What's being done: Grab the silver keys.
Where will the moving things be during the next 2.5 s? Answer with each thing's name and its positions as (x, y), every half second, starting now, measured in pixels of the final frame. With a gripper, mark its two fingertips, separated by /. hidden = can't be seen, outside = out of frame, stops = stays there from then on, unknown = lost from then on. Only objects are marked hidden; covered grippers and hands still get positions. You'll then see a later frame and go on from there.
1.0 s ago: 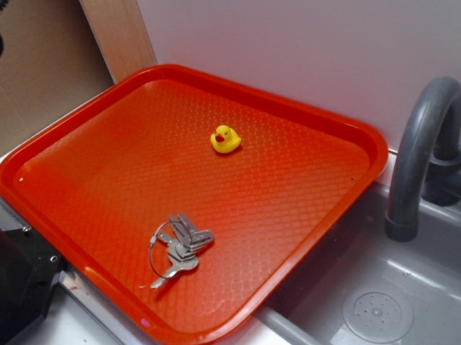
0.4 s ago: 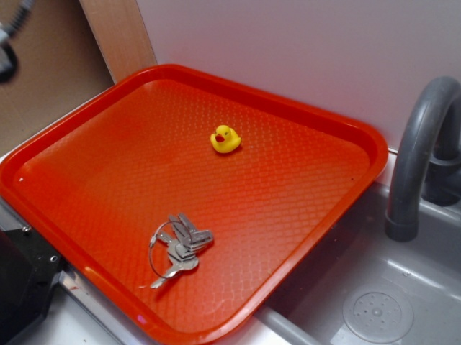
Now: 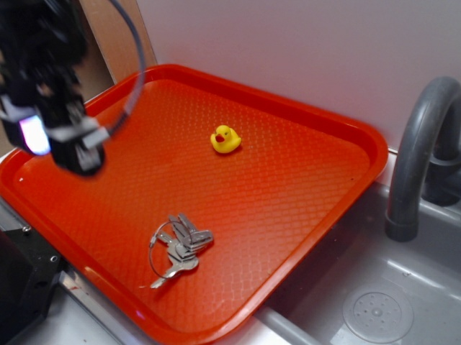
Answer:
silver keys on a ring: (181, 248) (181, 248) (181, 248) (184, 252) (145, 191) (71, 56)
robot's right gripper: (59, 147)/(96, 162) (118, 213)/(153, 226) (173, 244)/(212, 263) (209, 251)/(233, 264) (165, 159)/(176, 164) outside/(86, 2)

